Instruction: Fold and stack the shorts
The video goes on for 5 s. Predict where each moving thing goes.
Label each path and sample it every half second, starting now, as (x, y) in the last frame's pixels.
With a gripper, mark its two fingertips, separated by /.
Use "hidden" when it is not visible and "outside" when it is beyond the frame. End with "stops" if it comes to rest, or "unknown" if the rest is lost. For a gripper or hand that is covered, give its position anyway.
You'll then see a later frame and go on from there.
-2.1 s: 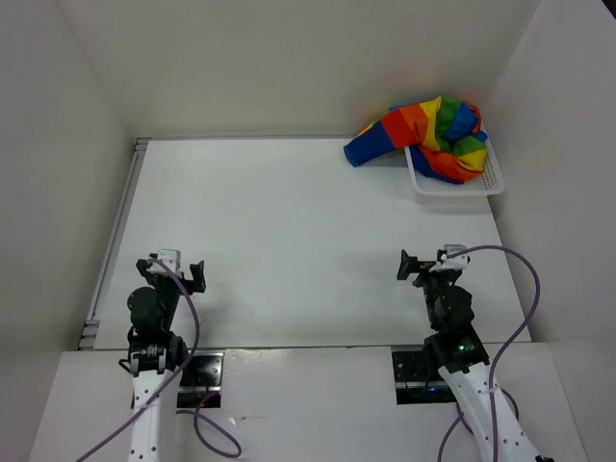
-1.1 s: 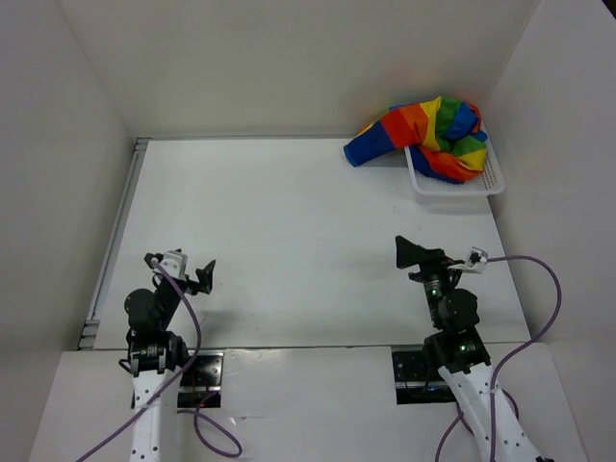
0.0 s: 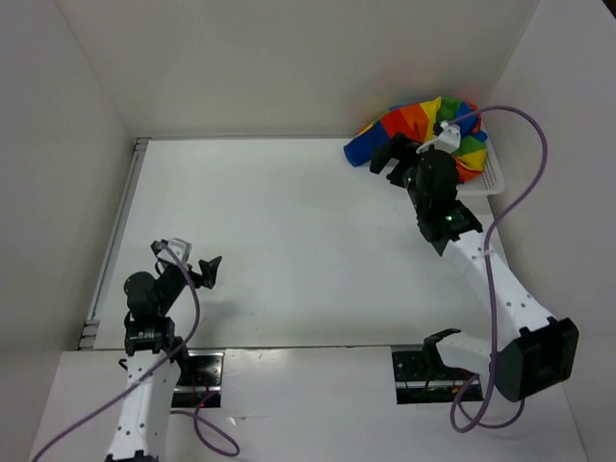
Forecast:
rainbow striped shorts: (427, 138) (427, 138) (427, 138) (427, 136) (416, 124) (352, 127) (309, 202) (312, 208) stops
robot's left gripper: (190, 244)/(219, 255) (187, 174)/(216, 177) (218, 210)/(244, 215) (221, 211)/(247, 217) (199, 182)/(228, 188) (166, 166)/(199, 168) (158, 168)/(191, 170) (164, 194)/(196, 195) (171, 211)/(202, 213) (188, 217)/(217, 220) (226, 210)/(251, 214)
robot's right gripper: (376, 150)/(405, 161) (425, 93)/(454, 101) (467, 140)/(493, 151) (469, 153)/(469, 153) (451, 67)/(451, 67) (321, 15)/(321, 15) (343, 153)/(364, 156) (263, 173)/(290, 159) (269, 198)/(286, 190) (275, 189)/(296, 183) (348, 153)/(372, 158)

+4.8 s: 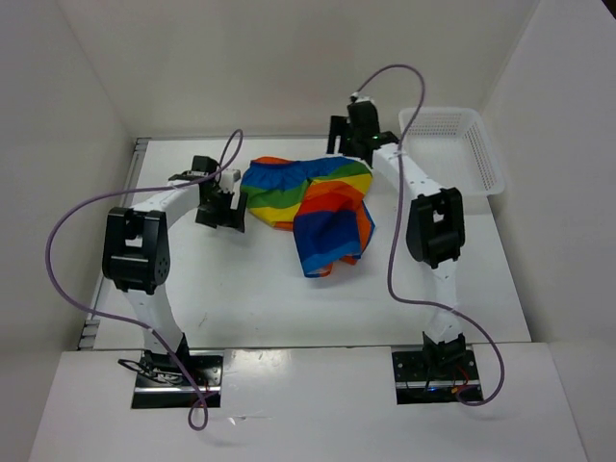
rainbow striped shorts: (312, 208) (313, 208) (303, 211) (276, 218) (276, 218) (276, 218) (277, 218) (253, 170) (259, 170) (269, 196) (272, 207)
robot's left gripper: (217, 226)/(243, 230) (243, 199)/(266, 205) (255, 171)/(263, 173) (246, 129)/(273, 138) (193, 237)/(221, 238) (204, 254)/(229, 251) (222, 253)/(223, 253) (177, 149)/(177, 149) (163, 154)/(163, 154) (203, 200)/(205, 200) (184, 248)/(198, 246)
robot's right gripper: (328, 149)/(353, 151) (340, 182)/(363, 184) (347, 216)/(347, 216) (326, 196)/(353, 193) (329, 223)/(354, 225) (329, 219)/(353, 224) (328, 227)/(332, 228) (329, 138)/(329, 138) (348, 152)/(348, 152) (340, 227)/(340, 227) (343, 246)/(357, 248)

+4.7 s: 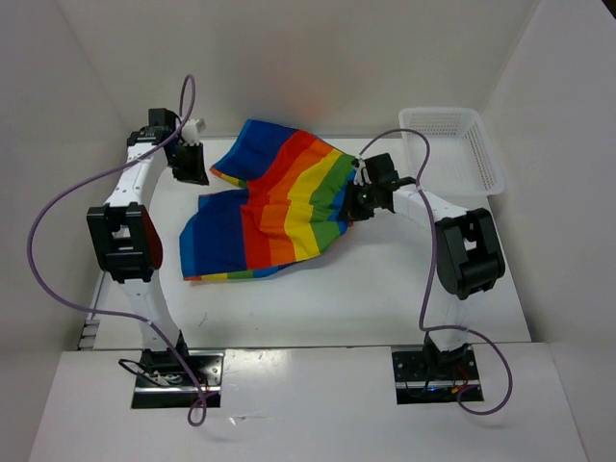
rainbow striped shorts: (269, 205) (275, 209) (279, 212) (277, 221) (280, 225) (282, 227) (282, 227) (284, 224) (286, 211) (290, 199) (303, 197)
robot's left gripper: (205, 184)/(208, 184) (177, 244)/(197, 243) (185, 274)/(194, 274) (187, 282)/(187, 282) (164, 258)/(180, 259) (179, 304)/(206, 316) (189, 302)/(201, 307) (205, 294)/(205, 294) (197, 196)/(197, 196) (248, 134)/(248, 134) (273, 125)/(273, 125)
robot's right gripper: (338, 220)/(341, 220) (346, 254)/(364, 257) (346, 264)/(356, 266) (355, 274)/(355, 274) (348, 254)/(378, 248) (329, 299)/(346, 271) (331, 303)/(346, 274) (338, 289)/(338, 289) (323, 259)/(323, 259) (353, 221)/(353, 221) (368, 208)/(368, 208)

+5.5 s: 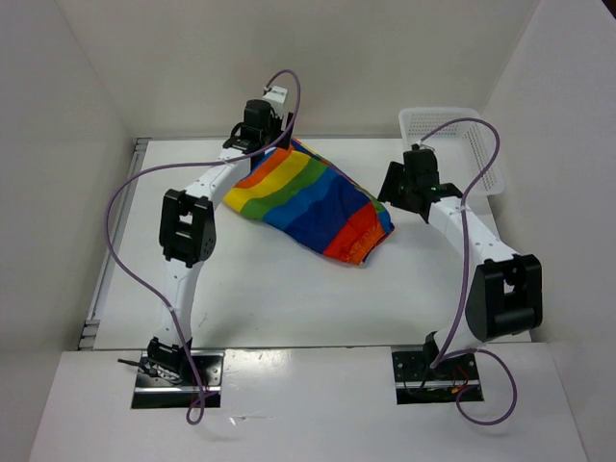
rainbow striped shorts: (306, 201) (306, 201) (301, 201) (280, 220) (271, 230) (271, 231) (271, 231) (271, 230) (269, 221) (268, 217) (266, 216)
robot's left gripper: (261, 126)/(286, 133) (206, 168)/(232, 172) (236, 192)/(238, 192) (205, 242)/(209, 243) (173, 211)/(196, 212) (195, 205)/(215, 206) (205, 197)/(215, 197) (210, 200)/(210, 200) (213, 165)/(213, 165) (214, 182)/(214, 182) (211, 177)/(213, 177)
robot's right gripper: (380, 196)/(399, 202) (364, 227)/(387, 237) (346, 250)/(357, 254) (348, 236)/(360, 238) (345, 235)/(366, 236) (349, 239)/(370, 243) (348, 244)/(369, 249) (347, 244)/(368, 249) (347, 246)/(369, 251) (344, 244)/(365, 250) (334, 237)/(351, 246)

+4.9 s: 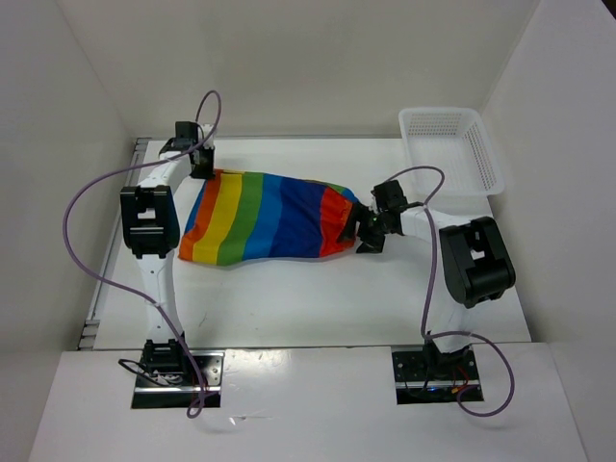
rainbow striped shorts: (267, 217) (264, 216) (279, 216) (280, 217) (283, 219) (295, 214) (286, 211) (267, 220) (262, 220) (298, 222) (302, 227)
robot's left gripper: (212, 177)/(213, 177) (205, 178)/(209, 178) (198, 175)/(218, 176) (286, 228)/(300, 233) (275, 253)/(290, 258) (228, 233)/(247, 236) (233, 221)/(249, 224) (233, 220)/(250, 221) (204, 215)/(225, 215) (243, 218)/(246, 218) (262, 231)/(267, 231)
robot's right gripper: (338, 240)/(356, 250) (341, 240)/(344, 242) (359, 228)/(362, 229) (365, 225)/(368, 227) (368, 226)/(372, 227) (382, 218)/(386, 219) (332, 181)/(335, 180) (262, 199)/(265, 198) (251, 202)/(254, 201) (294, 186)/(297, 185) (277, 206)/(279, 205)

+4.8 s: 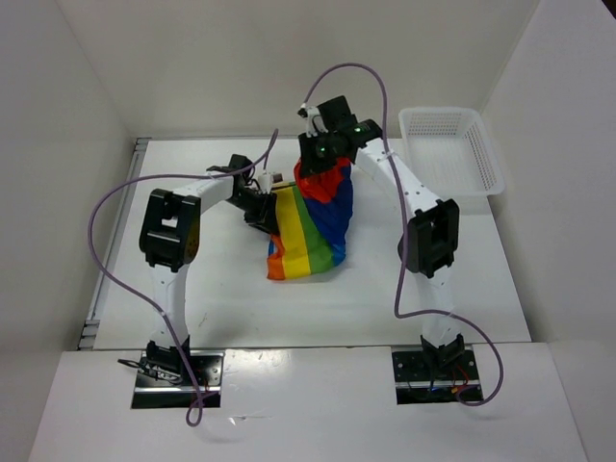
rainbow striped shorts: (311, 223) (290, 233) (284, 234) (284, 234) (284, 234) (285, 233) (285, 229) stops
robot's left gripper: (274, 233)/(278, 234) (258, 231)/(262, 231) (241, 221)/(257, 221) (209, 188)/(233, 189) (242, 212)/(263, 214) (255, 213)/(264, 214) (256, 191)/(256, 191) (249, 196)/(265, 196) (248, 213)/(265, 215) (253, 238)/(262, 239) (248, 231)/(248, 231)
robot's right gripper: (299, 177)/(302, 176) (261, 243)/(263, 241) (244, 244)/(259, 232) (264, 224)/(282, 212) (297, 263)/(317, 254) (307, 277)/(328, 268) (326, 260)/(326, 260) (320, 263)/(337, 259) (319, 265)/(337, 260) (316, 268)/(334, 263) (323, 267)/(325, 267)

